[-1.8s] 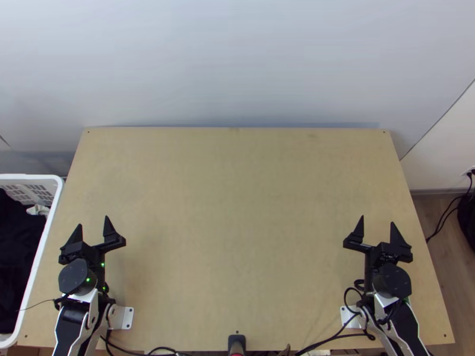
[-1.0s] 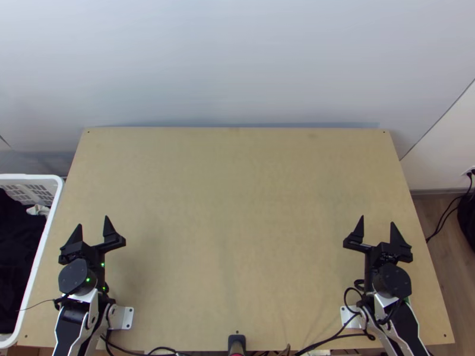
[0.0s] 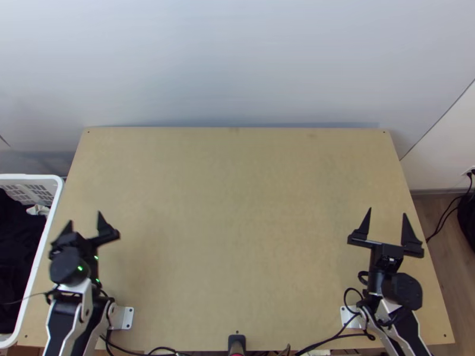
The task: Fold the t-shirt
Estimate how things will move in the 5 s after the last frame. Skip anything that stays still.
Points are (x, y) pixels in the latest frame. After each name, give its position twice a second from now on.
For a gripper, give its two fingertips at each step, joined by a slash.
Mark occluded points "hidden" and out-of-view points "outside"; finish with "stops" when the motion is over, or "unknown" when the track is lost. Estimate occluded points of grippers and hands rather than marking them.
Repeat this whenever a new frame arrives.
black t-shirt: (15, 256) (15, 256) (15, 256) (15, 256) (15, 256) (15, 256) (13, 251) (68, 207) (135, 186) (199, 196) (225, 200)
robot's left gripper: (74, 220)/(103, 211) (4, 203)/(34, 182) outside outside outside outside outside (65, 87)/(65, 87) (224, 103)/(224, 103) (323, 144)/(328, 146) (252, 142)/(283, 145)
robot's right gripper: (368, 207)/(404, 213) (366, 182)/(404, 187) (356, 178)/(390, 185) (354, 184)/(388, 190) (354, 187)/(387, 194) (353, 186)/(387, 192) (355, 174)/(390, 180) (360, 163)/(397, 171) (369, 157)/(405, 167) (379, 159)/(414, 171) (367, 156)/(402, 166)

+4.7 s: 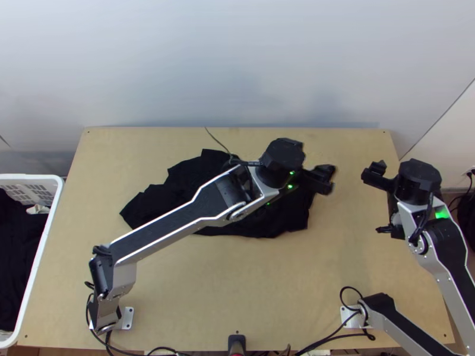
black t-shirt: (225, 200) (225, 200) (225, 201) (225, 201) (225, 201) (225, 201) (225, 201) (224, 202) (224, 201) (220, 193) (207, 157)
robot's left gripper: (306, 154)/(334, 164) (205, 142)/(234, 141) (133, 192)/(156, 184) (130, 210)/(151, 202) (137, 208)/(151, 203) (142, 204)/(142, 204) (139, 210)/(139, 210) (138, 211)/(138, 211) (136, 210)/(136, 210) (124, 189)/(124, 189) (81, 141)/(81, 141)
robot's right gripper: (379, 159)/(414, 172) (354, 150)/(389, 159) (308, 142)/(341, 145) (274, 139)/(304, 139) (250, 135)/(277, 135) (230, 144)/(253, 145) (216, 158)/(238, 157) (225, 158)/(241, 157) (233, 159)/(233, 159) (243, 125)/(243, 125) (289, 64)/(290, 64)

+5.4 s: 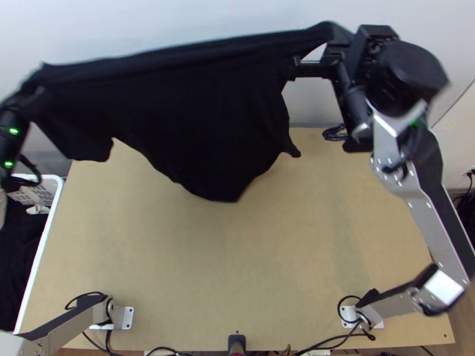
black t-shirt: (193, 105) (141, 112) (140, 159) (199, 185) (218, 192) (216, 197) (216, 198) (216, 198) (216, 198) (217, 198) (220, 190)
robot's left gripper: (19, 84)/(19, 84) outside (10, 29)/(10, 29) (161, 65)/(161, 65) (193, 104)/(216, 98) (184, 157)/(210, 154) (192, 222)/(217, 230) (205, 254)/(226, 270) (206, 267)/(224, 285) (212, 275)/(222, 285) (216, 268)/(216, 268)
robot's right gripper: (336, 18)/(336, 18) (319, 45)/(320, 44) (269, 126)/(269, 126) (298, 156)/(298, 156) (323, 164)/(323, 164) (321, 166)/(321, 166) (322, 173)/(322, 173) (322, 172)/(322, 172) (324, 172)/(324, 172) (327, 173)/(327, 173) (330, 172)/(330, 172)

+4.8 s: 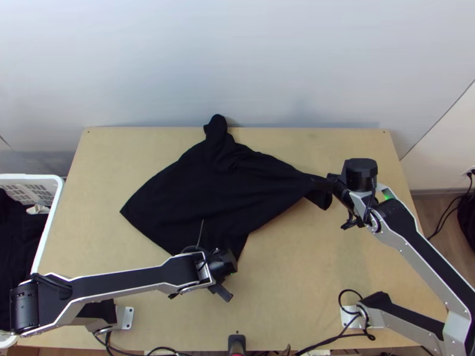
black t-shirt: (217, 198) (226, 179) (234, 164) (237, 167) (240, 170) (239, 178) (235, 190) (230, 194) (227, 195) stops
robot's left gripper: (216, 277)/(218, 279) (205, 218)/(205, 218) (133, 114)/(133, 114) (35, 47)/(35, 47) outside (36, 122)/(36, 122) (114, 140)/(114, 140) (123, 139)/(123, 139) (133, 136)/(133, 136) (133, 141)/(145, 134) (131, 165)/(152, 154)
robot's right gripper: (328, 174)/(328, 174) (341, 161)/(341, 161) (370, 125)/(371, 125) (427, 97)/(427, 97) outside (460, 141)/(460, 141) (364, 127)/(364, 127) (321, 117)/(321, 117) (302, 120)/(302, 120) (288, 122)/(299, 127) (287, 111)/(310, 121)

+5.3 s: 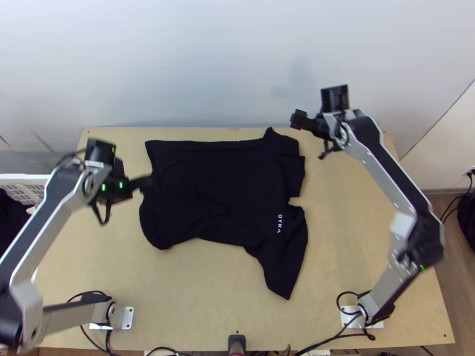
robot's left gripper: (132, 197)/(156, 190) (132, 239)/(157, 239) (143, 242)/(167, 246) (162, 243)/(169, 245) (146, 222)/(146, 222) (129, 207)/(129, 207) (128, 193)/(128, 193) (126, 183)/(139, 180) (123, 210)/(137, 207) (134, 216)/(145, 214) (141, 217)/(141, 217)
robot's right gripper: (295, 119)/(321, 127) (311, 148)/(339, 154) (317, 172)/(346, 177) (316, 182)/(345, 186) (296, 212)/(323, 211) (273, 254)/(297, 243) (263, 270)/(284, 255) (261, 264)/(282, 250) (258, 260)/(281, 246) stops

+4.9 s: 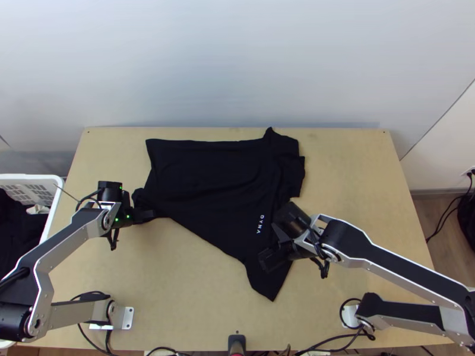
black t-shirt: (229, 197) (229, 197) (229, 197) (228, 195) (226, 192) (216, 161) (210, 130) (213, 124) (215, 156) (213, 170) (223, 152)
robot's left gripper: (140, 217)/(142, 217) (137, 211)/(138, 211) (134, 206)/(135, 205) (133, 204)/(133, 204) (127, 197)/(127, 197) (106, 157)/(107, 156) (34, 84)/(35, 84) outside outside outside outside
robot's right gripper: (257, 260)/(279, 246) (256, 275)/(277, 258) (247, 286)/(265, 266) (247, 280)/(260, 267) (259, 248)/(259, 248) (281, 174)/(281, 174) (357, 87)/(357, 87) (461, 30)/(462, 30) (456, 86)/(456, 86) (421, 106)/(422, 106) outside

